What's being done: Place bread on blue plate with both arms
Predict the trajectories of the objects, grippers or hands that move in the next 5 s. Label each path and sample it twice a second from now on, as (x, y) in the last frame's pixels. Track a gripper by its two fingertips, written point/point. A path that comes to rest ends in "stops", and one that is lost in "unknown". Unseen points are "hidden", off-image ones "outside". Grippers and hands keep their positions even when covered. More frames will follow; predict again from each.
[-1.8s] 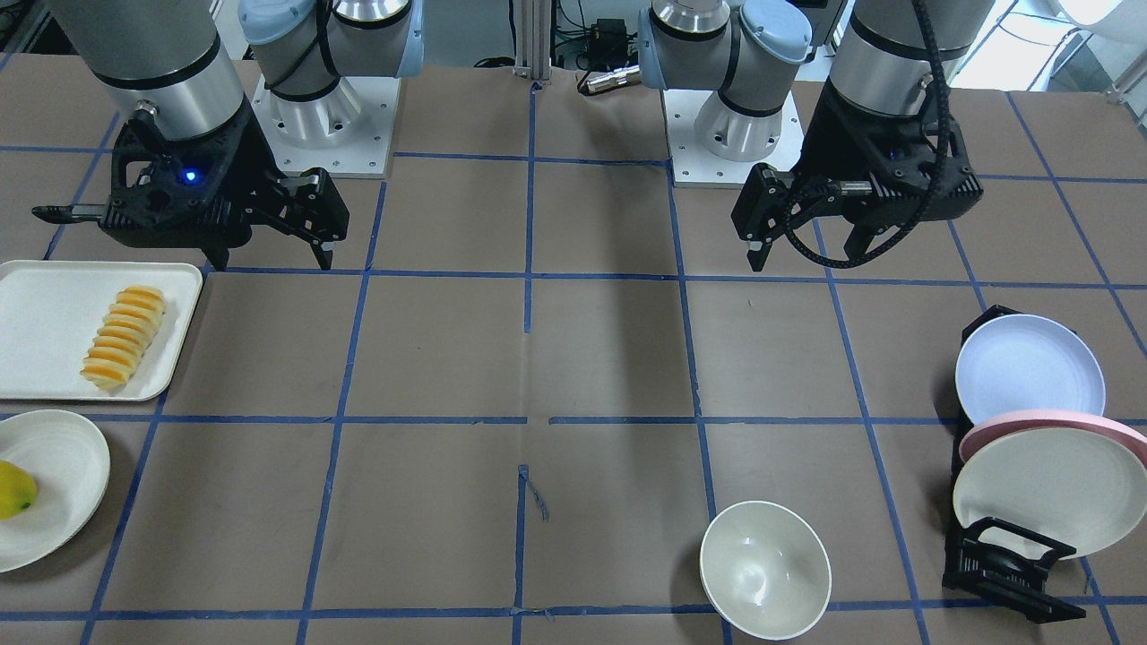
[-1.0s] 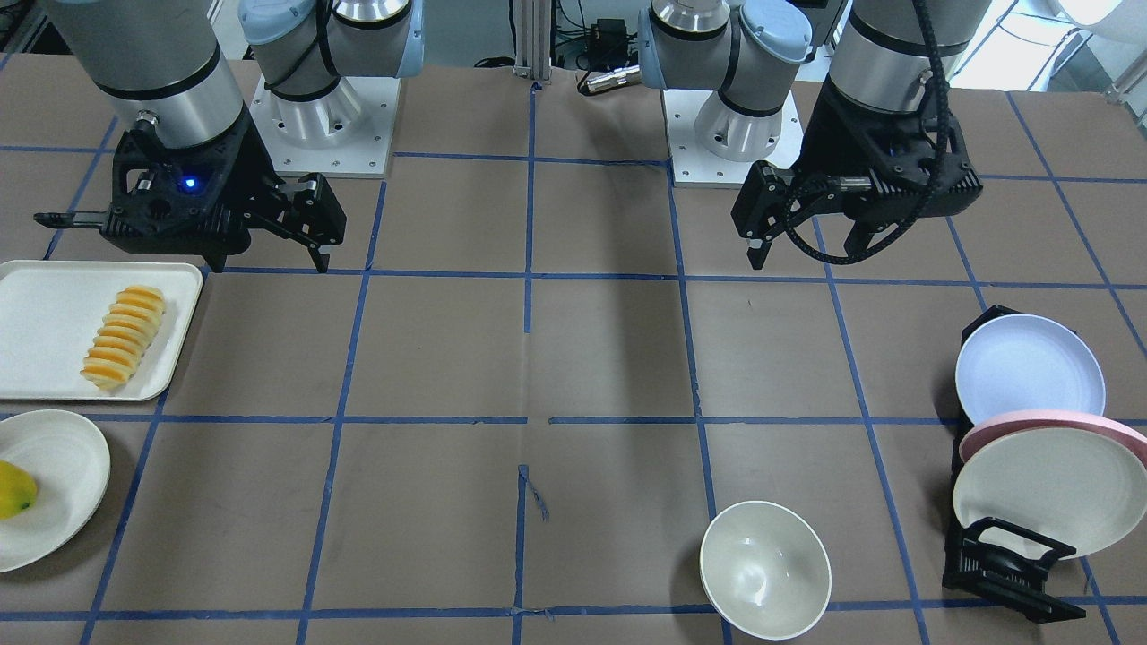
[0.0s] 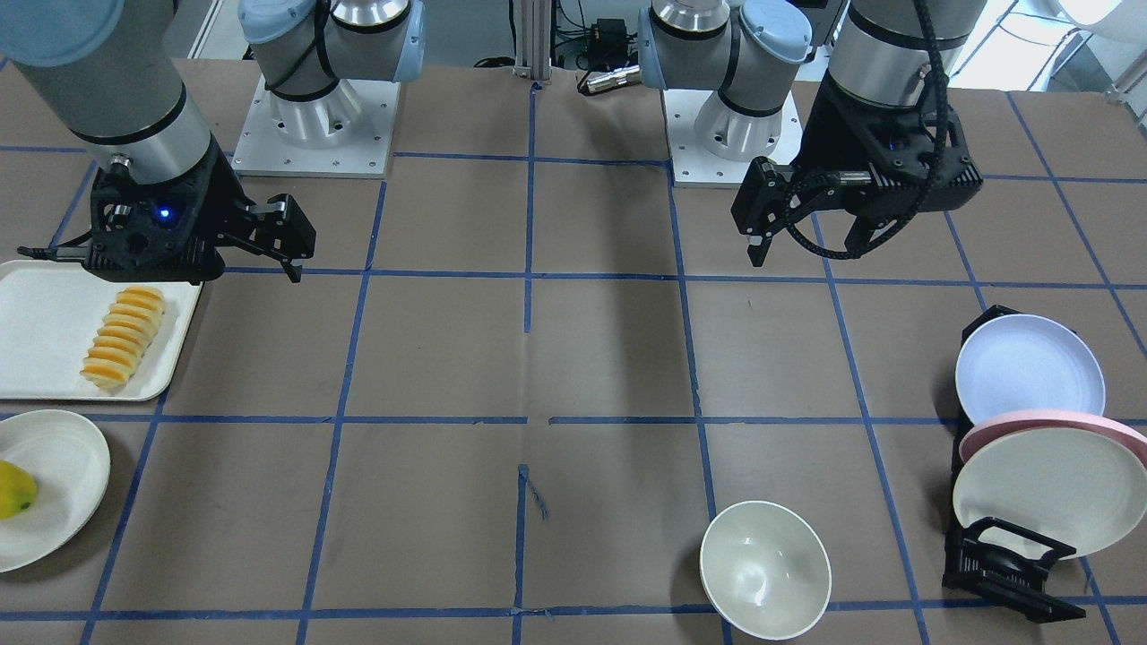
robot's left gripper: (846, 254)/(757, 261) (842, 254)/(753, 261) (843, 252)/(753, 258) (846, 249)/(755, 256) (846, 248)/(755, 255) (847, 249)/(756, 255) (926, 256)/(841, 271) (1067, 273)/(1014, 311) (1109, 267)/(1078, 313) (1116, 293)/(1092, 341) (1098, 318)/(1078, 364)
robot's right gripper: (295, 275)/(204, 277) (261, 280)/(171, 283) (231, 286)/(145, 289) (209, 297)/(126, 299) (184, 300)/(107, 301) (175, 304)/(101, 311) (173, 301)/(101, 307) (175, 299)/(105, 305) (176, 301)/(108, 307) (168, 309)/(103, 312) (161, 322)/(95, 324)

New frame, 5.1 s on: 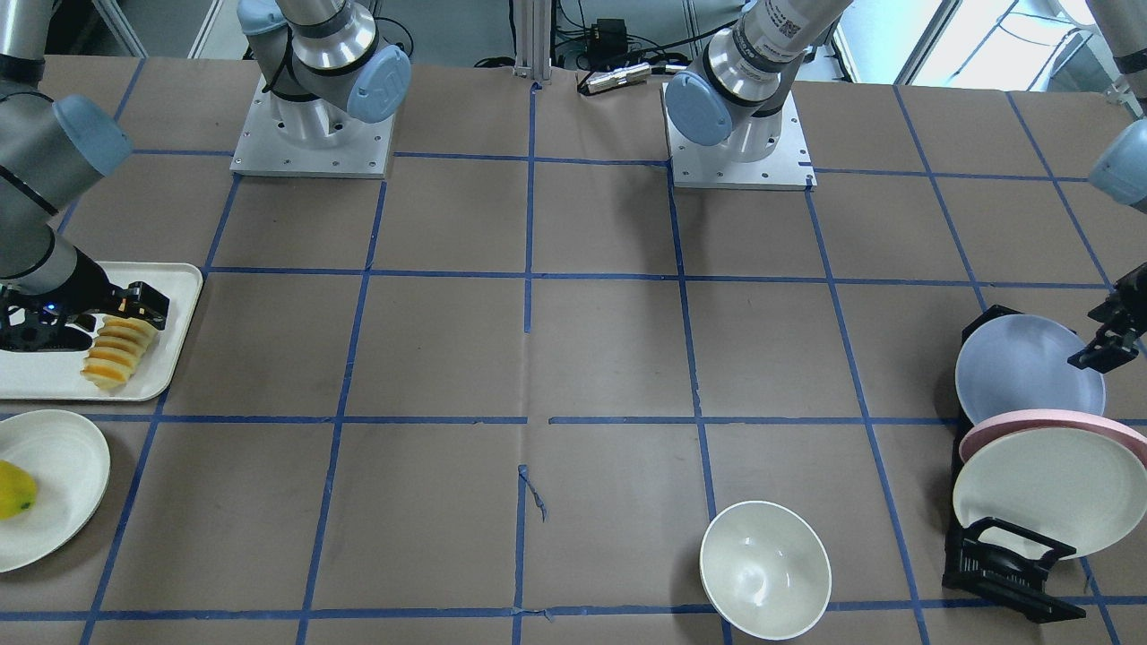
ridged bread loaf: (124, 337) (124, 337) (124, 337) (123, 335) (122, 331) (120, 327) (119, 322) (198, 327) (305, 333) (389, 351) (458, 384)
blue plate: (1029, 373) (1031, 373) (1033, 373) (1037, 365) (1024, 352) (897, 362) (771, 371) (629, 395) (548, 414) (536, 419) (536, 419)
robot's left gripper: (1094, 320)/(1075, 364) (1065, 327)/(1054, 353) (1062, 338)/(1061, 341) (1073, 333)/(1073, 333) (1073, 292)/(1073, 292) (1023, 252)/(1023, 252) (882, 318)/(882, 318) (699, 391)/(699, 391) (606, 404)/(606, 404) (605, 411)/(595, 410) (684, 404)/(620, 401)
robot's right gripper: (161, 324)/(96, 326) (159, 336)/(94, 336) (146, 338)/(112, 337) (130, 336)/(121, 336) (129, 331)/(121, 331) (127, 323)/(120, 323) (111, 318)/(102, 318) (200, 325)/(191, 326) (316, 326)/(308, 327) (395, 338)/(387, 339) (464, 378)/(457, 379)

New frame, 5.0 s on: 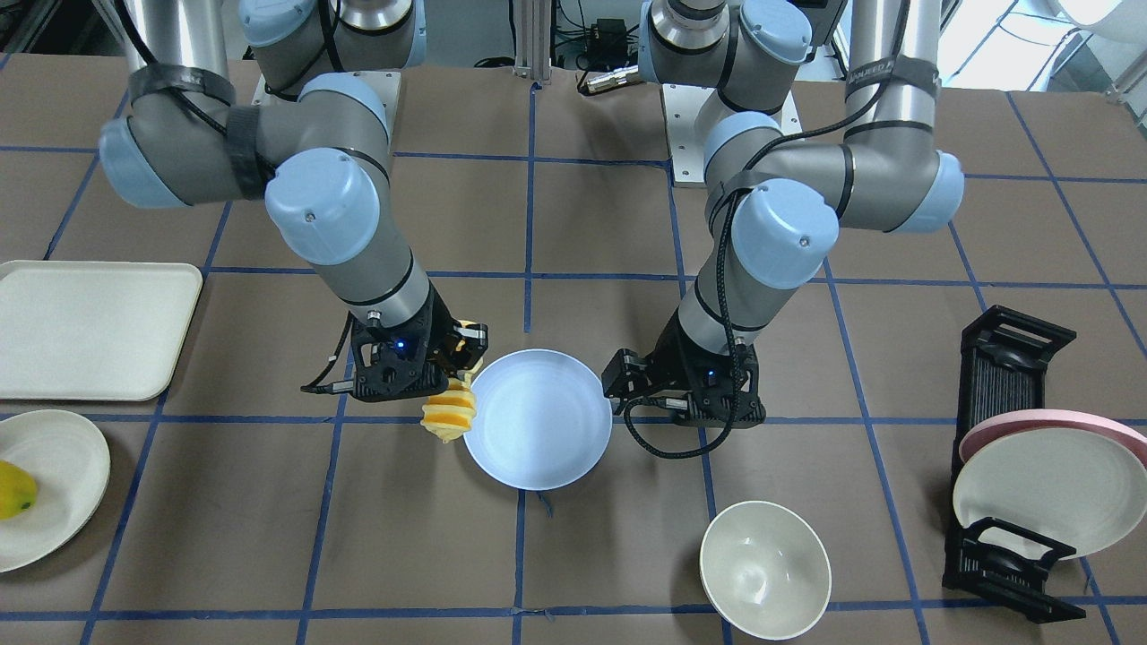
ridged bread loaf: (455, 383) (495, 397) (533, 410) stops
robot's left gripper: (679, 409)/(618, 406) (720, 293)/(642, 290) (735, 227)/(652, 222) (777, 226)/(690, 222) (792, 244)/(702, 238) (794, 245)/(704, 240) (797, 245)/(707, 240) stops
robot's right gripper: (459, 375)/(452, 376) (534, 373)/(527, 374) (562, 392)/(523, 396) (558, 394)/(490, 400) (438, 313)/(360, 320) (346, 225)/(257, 233) (340, 237)/(250, 246) (333, 263)/(240, 272) (333, 256)/(241, 266) (323, 244)/(229, 254) (325, 243)/(232, 253)

